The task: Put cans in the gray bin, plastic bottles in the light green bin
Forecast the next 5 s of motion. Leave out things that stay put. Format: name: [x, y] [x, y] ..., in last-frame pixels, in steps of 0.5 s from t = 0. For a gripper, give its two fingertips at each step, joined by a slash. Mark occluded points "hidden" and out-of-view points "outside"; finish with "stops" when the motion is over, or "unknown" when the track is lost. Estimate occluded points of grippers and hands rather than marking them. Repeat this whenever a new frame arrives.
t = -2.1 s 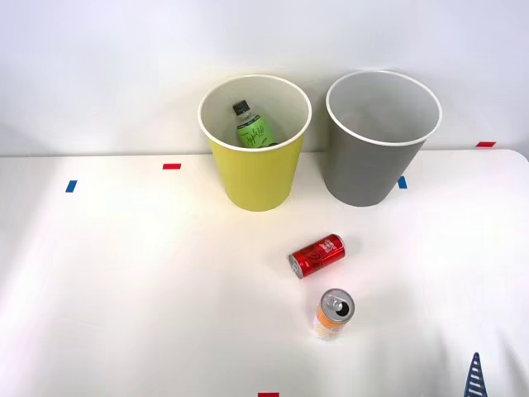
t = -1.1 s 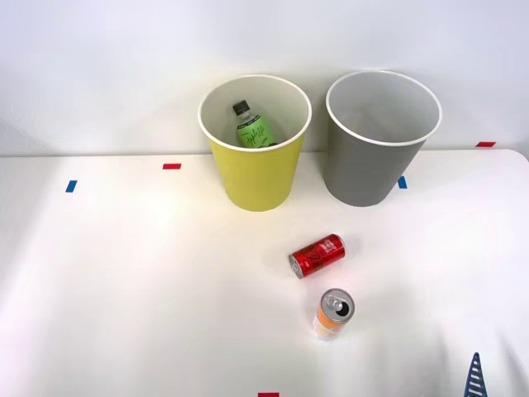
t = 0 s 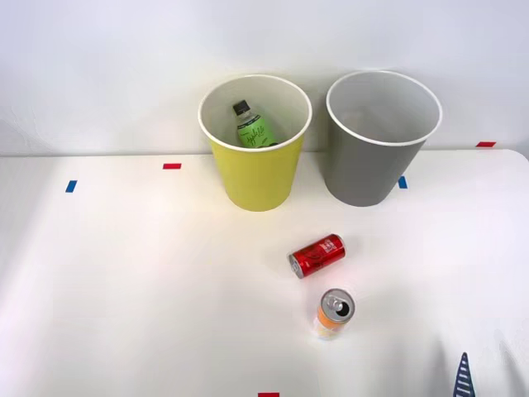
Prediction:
orange and white can: [333, 314] [333, 314] [333, 314] [333, 314] [333, 314] [333, 314] [333, 314] [335, 313] [339, 308] [344, 303] [351, 272]
robot's right gripper: [468, 358]/outside [437, 350]/[505, 332] [405, 347]/[461, 316] [399, 349]/[453, 315] [365, 364]/[417, 325] [343, 354]/[394, 315] [328, 340]/[376, 301] [313, 322]/[360, 285] [311, 306]/[348, 278] [332, 294]/[335, 292] [332, 258]/[333, 257]

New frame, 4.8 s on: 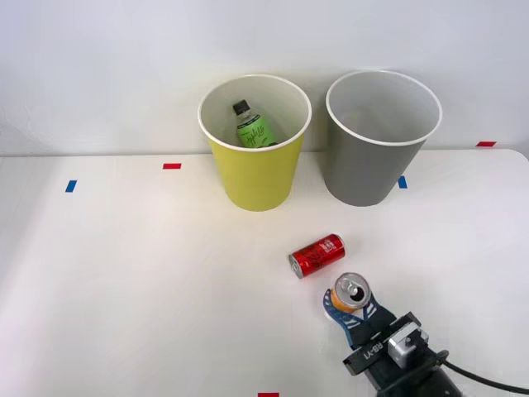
orange and white can: [347, 300] [357, 230] [366, 159] [380, 95] [390, 58] [393, 48] hidden hidden hidden hidden hidden
robot's right gripper: [334, 282]/[336, 281] [341, 223]/[343, 223] [349, 143]/[350, 142] [372, 71]/[373, 71] [384, 32]/[385, 32] [385, 30]/[393, 29] [362, 38]/[414, 30] [385, 54]/[443, 44] [435, 85]/[493, 85] [451, 136]/[504, 147] [447, 204]/[503, 215]

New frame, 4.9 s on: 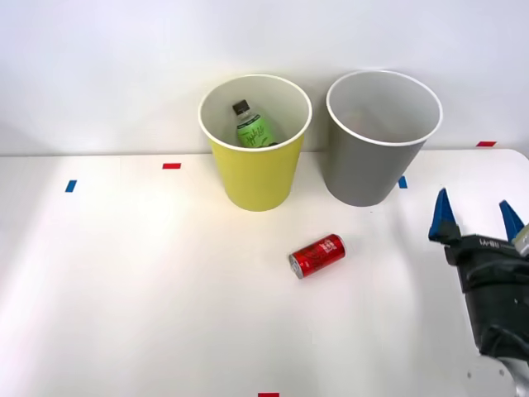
robot's right gripper: [446, 195]/[502, 207] [454, 245]/[514, 257] [450, 264]/[512, 276] [440, 286]/[501, 294] [432, 310]/[489, 311] [436, 339]/[493, 341] [435, 353]/[493, 354] [428, 361]/[494, 360] [433, 365]/[502, 368] stops

